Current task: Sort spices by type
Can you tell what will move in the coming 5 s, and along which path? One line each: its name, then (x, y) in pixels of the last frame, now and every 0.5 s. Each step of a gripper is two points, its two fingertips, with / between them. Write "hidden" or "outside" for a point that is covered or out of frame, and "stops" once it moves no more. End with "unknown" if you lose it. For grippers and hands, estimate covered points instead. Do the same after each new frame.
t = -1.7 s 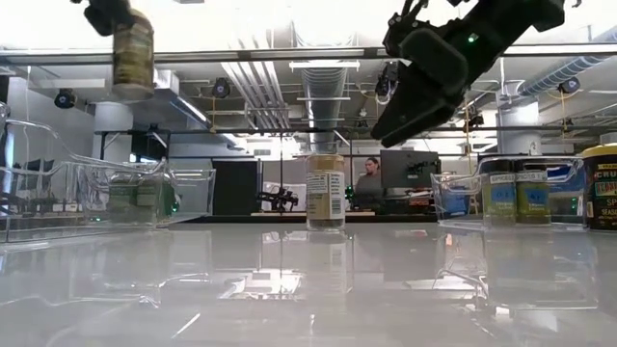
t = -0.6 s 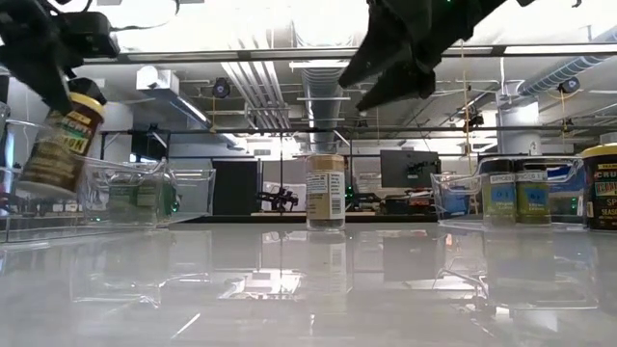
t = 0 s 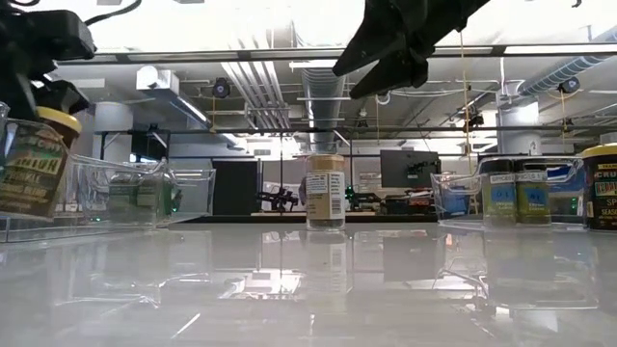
brown seasoning can with yellow lid: (38, 165) (33, 174) (26, 177) (21, 178) stops
robot's left gripper: (64, 146)/(37, 134) (56, 155)/(28, 146) (56, 159)/(22, 149) (40, 164)/outside (60, 114)/(20, 88) (115, 77)/(94, 54) (193, 4)/outside outside (261, 19)/(273, 2) (265, 16)/outside (266, 21)/(280, 6)
robot's right gripper: (336, 75)/(352, 95) (336, 75)/(352, 95) (336, 75)/(352, 95) (336, 75)/(352, 95) (336, 75)/(352, 95) (362, 110)/(376, 114) (518, 135)/(527, 121) (591, 144)/(590, 136) outside/(610, 149) outside/(610, 160) outside/(614, 163)

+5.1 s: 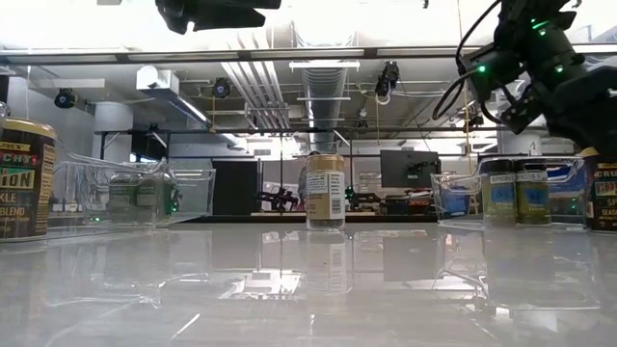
brown seasoning can with yellow lid: (605, 188) (547, 169) (483, 157) (407, 172) (383, 181) (373, 186) stops
robot's left gripper: (266, 21)/(280, 6) (264, 28)/(278, 14) (261, 23)/(274, 7) (230, 28)/(235, 11) (213, 57)/(214, 47) (212, 68)/(214, 57) (214, 61)/(215, 41) (250, 81)/(259, 58) (303, 72)/(307, 53) (354, 121)/(365, 113) (360, 126)/(373, 110)
robot's right gripper: outside/(610, 164) (588, 144)/(584, 148) (486, 132)/(472, 133) (414, 140)/(404, 145) (385, 152)/(376, 156) (387, 151)/(378, 158) (378, 96)/(368, 114) (404, 59)/(393, 73) (446, 122)/(433, 131) (460, 182)/(436, 187) (476, 225)/(453, 228)

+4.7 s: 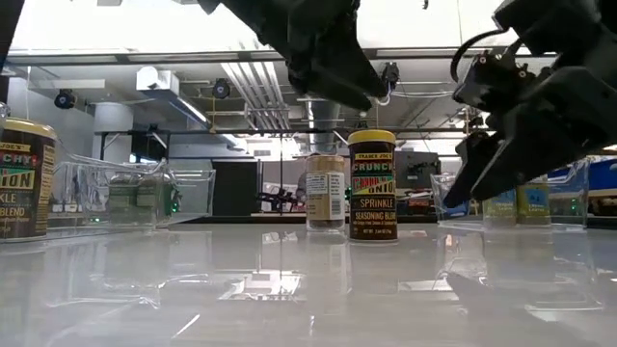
brown seasoning can with yellow lid: (372, 187) (372, 187) (372, 187) (372, 187) (371, 185) (320, 167) (198, 127) (77, 86) (23, 90) (15, 122) (6, 142)
robot's left gripper: (369, 108)/(381, 97) (366, 124)/(381, 105) (376, 144)/(389, 129) (370, 159)/(382, 147) (373, 159)/(382, 152) (347, 109)/(344, 96) (192, 48)/(170, 25) (82, 47)/(50, 27) (41, 81)/(10, 63) (31, 121)/outside (15, 121)/outside
robot's right gripper: (470, 197)/(445, 203) (470, 234)/(448, 236) (466, 237)/(446, 239) (468, 239)/(448, 241) (469, 240)/(449, 242) (468, 240)/(450, 243) (465, 230)/(446, 235) (414, 174)/(405, 191) (380, 157)/(386, 168) (376, 152)/(388, 169) (376, 152)/(388, 170)

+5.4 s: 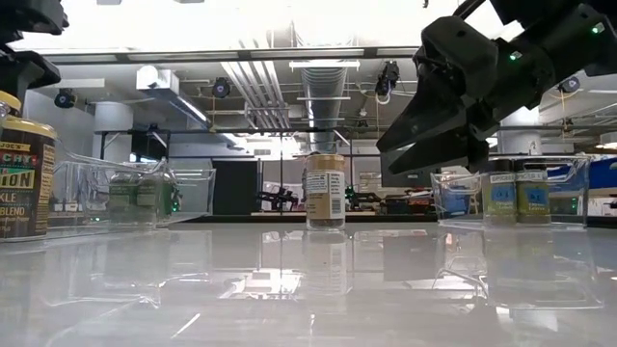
brown seasoning can with yellow lid: (2, 148) (2, 158) (1, 162) hidden hidden hidden hidden hidden hidden hidden hidden
robot's left gripper: (6, 122)/outside (11, 131)/outside outside outside outside outside outside outside outside outside outside

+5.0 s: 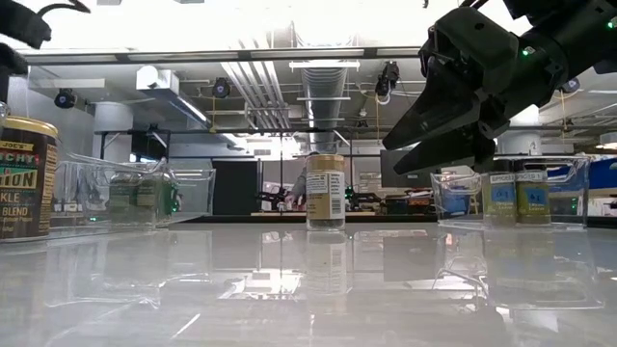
glass seasoning jar with tan lid: (326, 193) (326, 193) (326, 193) (326, 193) (326, 193) (324, 193) (311, 193) (287, 193) (273, 192) (259, 192) (243, 191)
robot's left gripper: outside outside outside (100, 35)/(73, 21) outside (201, 45)/(211, 49) (255, 73)/(268, 75) (277, 88)/(288, 85) (264, 104)/(273, 101) (255, 116)/(263, 111) (245, 119)/(256, 120)
robot's right gripper: (385, 148)/(395, 170) (385, 148)/(395, 170) (384, 146)/(396, 170) (367, 152)/(381, 163) (357, 164)/(365, 158) (346, 181)/(350, 174) (328, 200)/(330, 194) (307, 212)/(310, 207) (279, 190)/(285, 190) (273, 186)/(279, 186) (287, 206)/(296, 199)

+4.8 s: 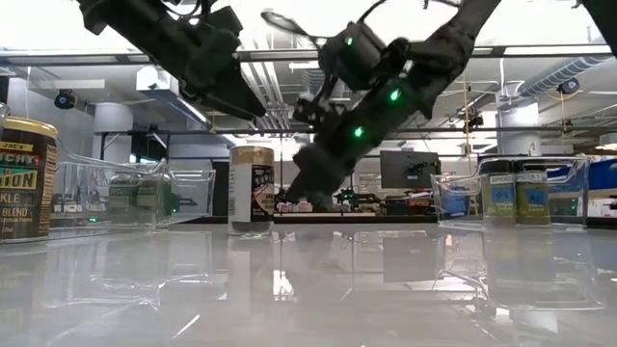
glass seasoning jar with tan lid: (251, 192) (232, 191) (214, 190) (203, 189) (203, 189) (199, 189) (195, 188) (196, 188) (201, 188) stops
robot's left gripper: (253, 117)/(264, 114) (241, 119)/(250, 120) (230, 120)/(233, 113) (229, 127)/(230, 116) (220, 127)/(230, 117) (216, 138)/(233, 132) (205, 152)/(228, 151) (188, 156)/(200, 157) (200, 160)/(203, 156) (209, 163)/(201, 155) (212, 162)/(208, 156)
robot's right gripper: (288, 193)/(297, 185) (262, 223)/(271, 217) (235, 222)/(243, 220) (230, 223)/(239, 221) (233, 227)/(241, 224) (240, 241)/(248, 235) (247, 251)/(253, 244) (249, 254)/(256, 248) stops

